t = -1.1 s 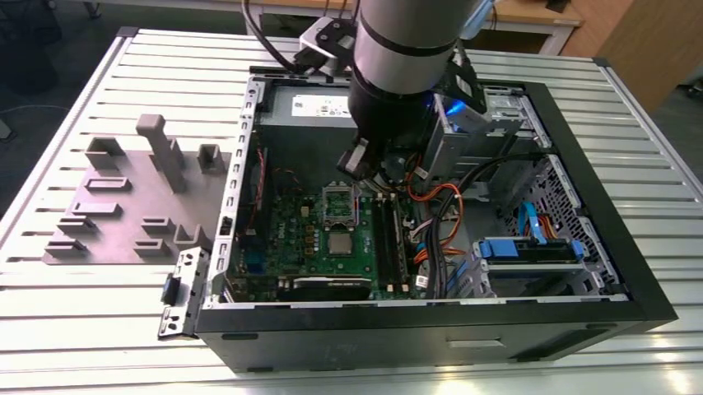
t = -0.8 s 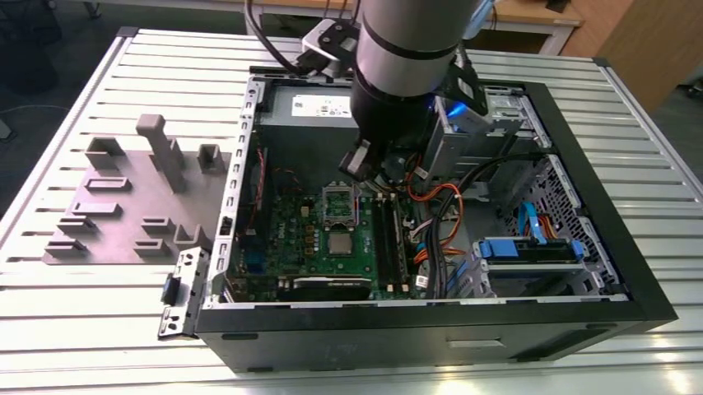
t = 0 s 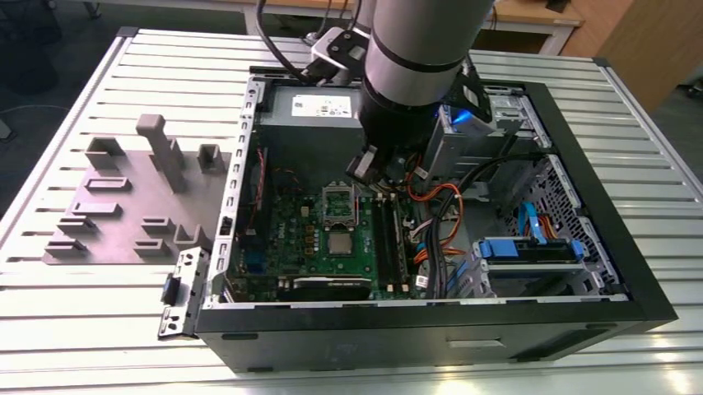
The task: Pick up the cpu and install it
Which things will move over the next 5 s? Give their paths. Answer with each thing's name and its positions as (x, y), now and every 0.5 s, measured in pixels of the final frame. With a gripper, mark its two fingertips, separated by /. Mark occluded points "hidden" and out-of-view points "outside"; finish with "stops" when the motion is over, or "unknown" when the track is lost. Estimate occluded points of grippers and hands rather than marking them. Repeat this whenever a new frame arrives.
gripper: (377, 177)/(377, 178) (378, 166)/(377, 166) (372, 159)/(372, 159) (362, 147)/(362, 147) (349, 128)/(349, 129) (338, 110)/(337, 110) (330, 97)/(329, 97) (326, 90)/(326, 90) stops

